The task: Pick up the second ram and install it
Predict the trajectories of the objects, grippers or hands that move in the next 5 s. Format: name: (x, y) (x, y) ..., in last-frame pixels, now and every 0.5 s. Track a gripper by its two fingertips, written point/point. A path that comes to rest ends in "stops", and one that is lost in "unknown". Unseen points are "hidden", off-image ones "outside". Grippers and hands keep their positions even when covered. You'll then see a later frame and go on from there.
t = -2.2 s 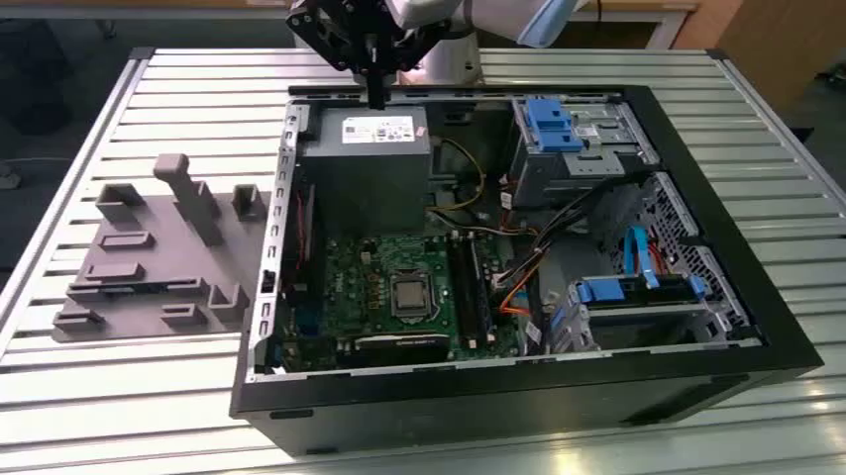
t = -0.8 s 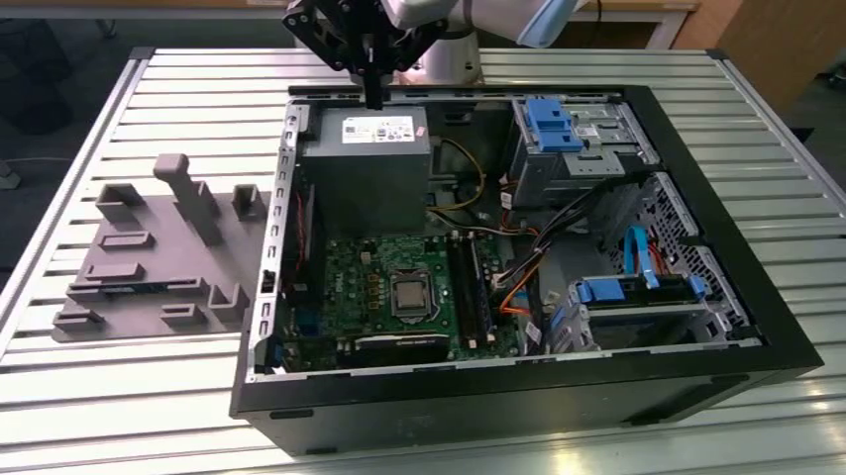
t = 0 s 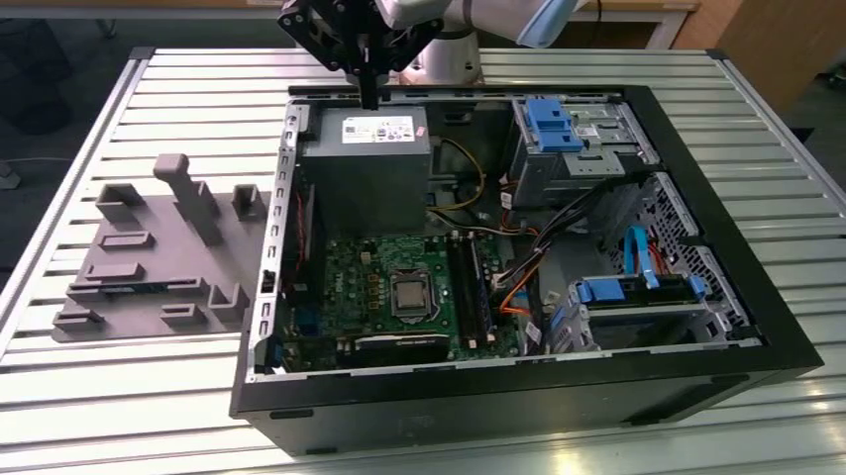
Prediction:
black robot gripper: (366, 107)/(374, 107) (366, 107)/(374, 107) (365, 107)/(373, 107) (363, 107)/(371, 107) (362, 107)/(370, 107) (360, 107)/(368, 107) (357, 107)/(365, 107) (355, 107)/(363, 107) (352, 107)/(360, 107) stops

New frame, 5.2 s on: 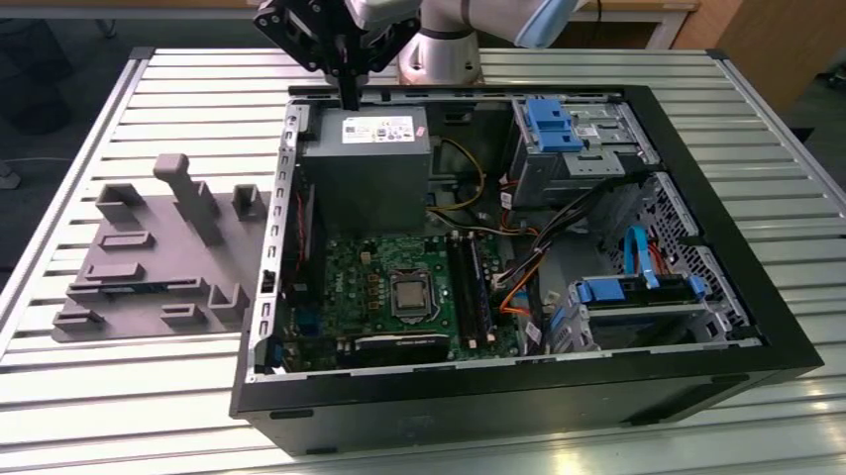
black robot gripper: (346, 108)/(354, 108) (344, 108)/(352, 108) (341, 108)/(349, 108) (338, 108)/(346, 108) (335, 108)/(343, 108) (332, 108)/(340, 108) (329, 108)/(337, 108) (326, 108)/(334, 108) (324, 108)/(332, 108) stops

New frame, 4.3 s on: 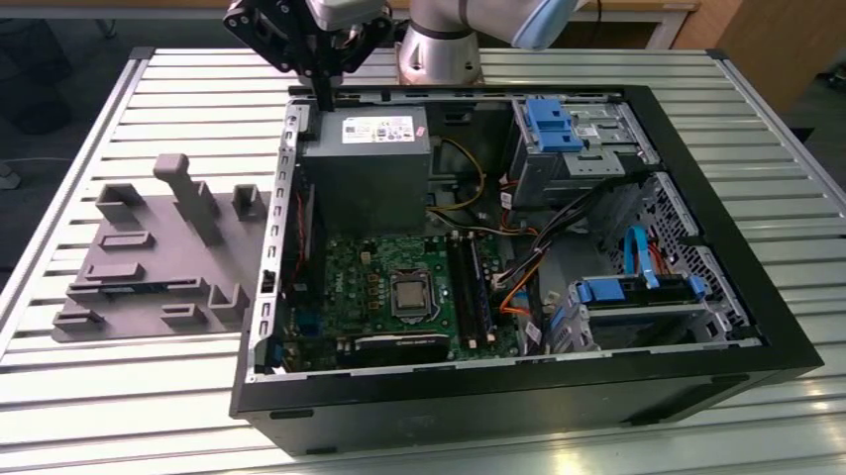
black robot gripper: (322, 108)/(330, 108) (319, 109)/(327, 109) (317, 110)/(324, 110) (314, 110)/(322, 110) (311, 110)/(319, 110) (309, 110)/(317, 110) (306, 110)/(314, 110) (303, 110)/(311, 110) (301, 110)/(308, 110) (296, 110)/(304, 110) (292, 110)/(300, 110)

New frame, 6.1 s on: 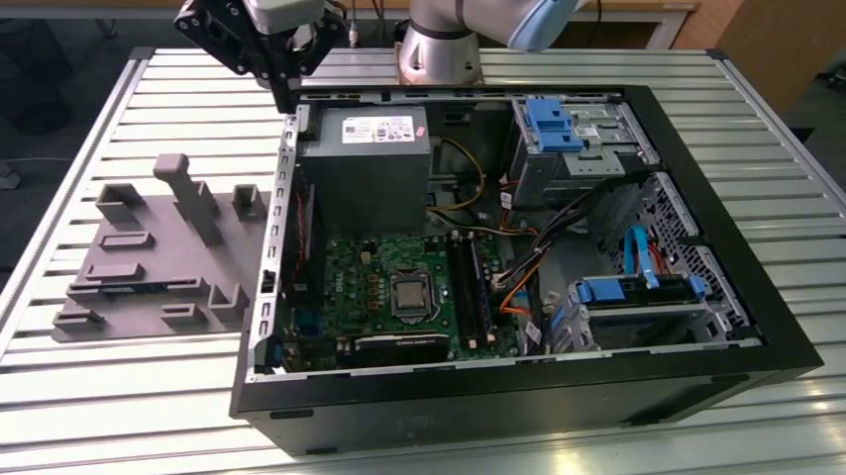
black robot gripper: (283, 111)/(291, 111) (279, 111)/(287, 111) (275, 112)/(283, 112) (270, 112)/(278, 112) (265, 112)/(273, 112) (260, 112)/(268, 112) (255, 112)/(263, 112) (250, 113)/(258, 113) (245, 113)/(253, 113) (240, 113)/(248, 113) (237, 113)/(245, 113)

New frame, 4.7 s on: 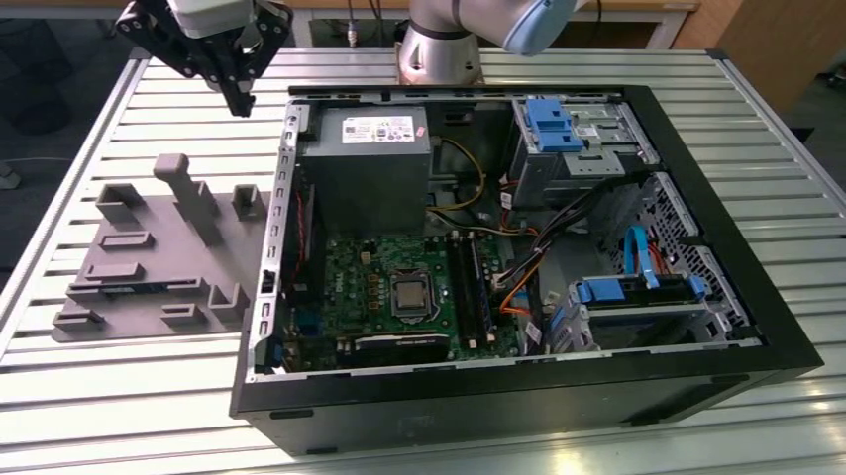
black robot gripper: (238, 113)/(246, 113) (236, 113)/(244, 113) (234, 113)/(242, 113) (231, 113)/(239, 113) (228, 114)/(236, 114) (225, 114)/(233, 114) (222, 115)/(230, 115) (221, 115)/(229, 115) stops

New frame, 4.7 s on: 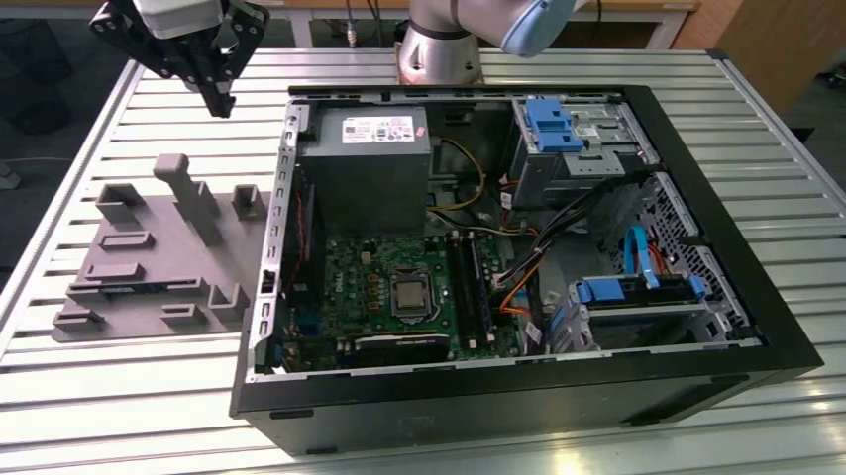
black robot gripper: (217, 115)/(225, 115) (214, 115)/(222, 115) (212, 115)/(220, 115) (210, 115)/(218, 115) (210, 115)/(218, 115) (204, 115)/(211, 115) (194, 118)/(202, 118) (180, 125)/(188, 125) (167, 132)/(174, 132) (158, 135)/(166, 135) (153, 136)/(161, 136)

